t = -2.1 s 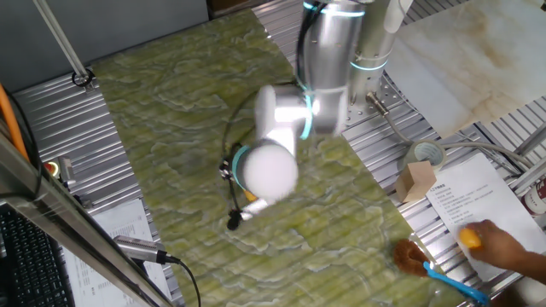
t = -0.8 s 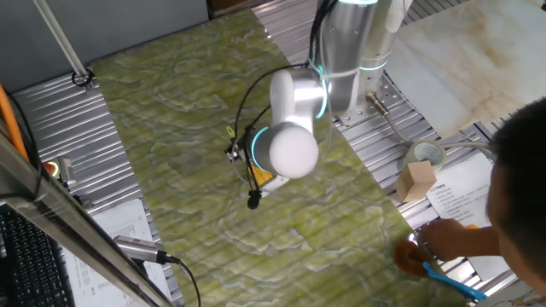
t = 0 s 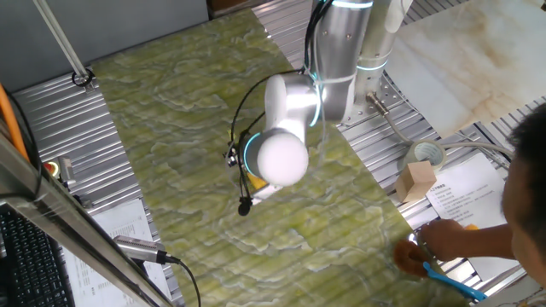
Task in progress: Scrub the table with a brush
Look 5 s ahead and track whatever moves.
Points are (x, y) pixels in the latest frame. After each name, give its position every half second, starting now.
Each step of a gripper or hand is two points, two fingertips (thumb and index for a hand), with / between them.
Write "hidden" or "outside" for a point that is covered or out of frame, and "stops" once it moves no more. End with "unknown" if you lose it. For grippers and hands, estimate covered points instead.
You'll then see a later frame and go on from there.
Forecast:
yellow sponge brush with green handle: (247, 163) (259, 177) (268, 188) (269, 187) (267, 177) (259, 172) (250, 170) (237, 176) (236, 178) (256, 170) (272, 167)
gripper: (240, 147)/(237, 148) (251, 159)/(248, 161) (260, 173)/(257, 174) (262, 171)/(258, 172) (259, 157)/(256, 159) (255, 146)/(252, 148) (241, 152)/(238, 154) (224, 161)/(221, 163) (225, 163)/(221, 164) (248, 152)/(245, 154) (261, 149)/(258, 151)

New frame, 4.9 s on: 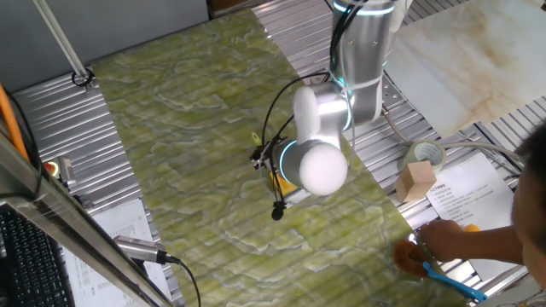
yellow sponge brush with green handle: (275, 165) (260, 174) (236, 187) (237, 187) (255, 179) (272, 177) (276, 185) (255, 193) (245, 188) (244, 183) (244, 181)
gripper: (262, 148)/(259, 149) (248, 158)/(245, 160) (225, 172)/(222, 174) (227, 173)/(223, 175) (246, 161)/(243, 163) (267, 156)/(264, 158) (265, 167)/(262, 169) (245, 178)/(242, 180) (235, 174)/(232, 176) (230, 160)/(227, 162) (229, 148)/(224, 150)

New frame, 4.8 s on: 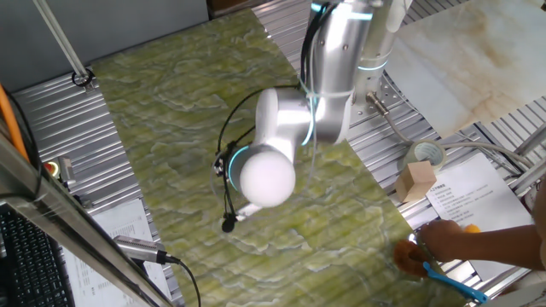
yellow sponge brush with green handle: (244, 181) (244, 181) (245, 181) (245, 181) (245, 181) (242, 179) (229, 194) (239, 217) (262, 236) (279, 254) (295, 261)
hand on the left: outside outside (311, 255)/(296, 257) (294, 235)/(281, 235) (253, 184)/(243, 180) (236, 166)/(226, 161) (231, 188)/(212, 188) (242, 223)/(224, 227) (265, 256)/(259, 255) (284, 286)/(294, 269) (302, 293)/(310, 283)
hand on the right: (433, 252)/(420, 238) (433, 252)/(420, 238) (433, 252)/(420, 238) (432, 252)/(420, 238) (431, 252)/(419, 238) (429, 253)/(417, 239) (428, 254)/(416, 241) (427, 254)/(415, 241) (430, 254)/(419, 240) (436, 253)/(427, 235) (446, 268)/(448, 268)
gripper: (229, 152)/(226, 154) (227, 138)/(219, 142) (229, 120)/(207, 128) (218, 118)/(200, 118) (205, 119)/(204, 118) (202, 120)/(202, 120) (197, 115)/(197, 115) (180, 99)/(180, 99) (185, 106)/(185, 106) stops

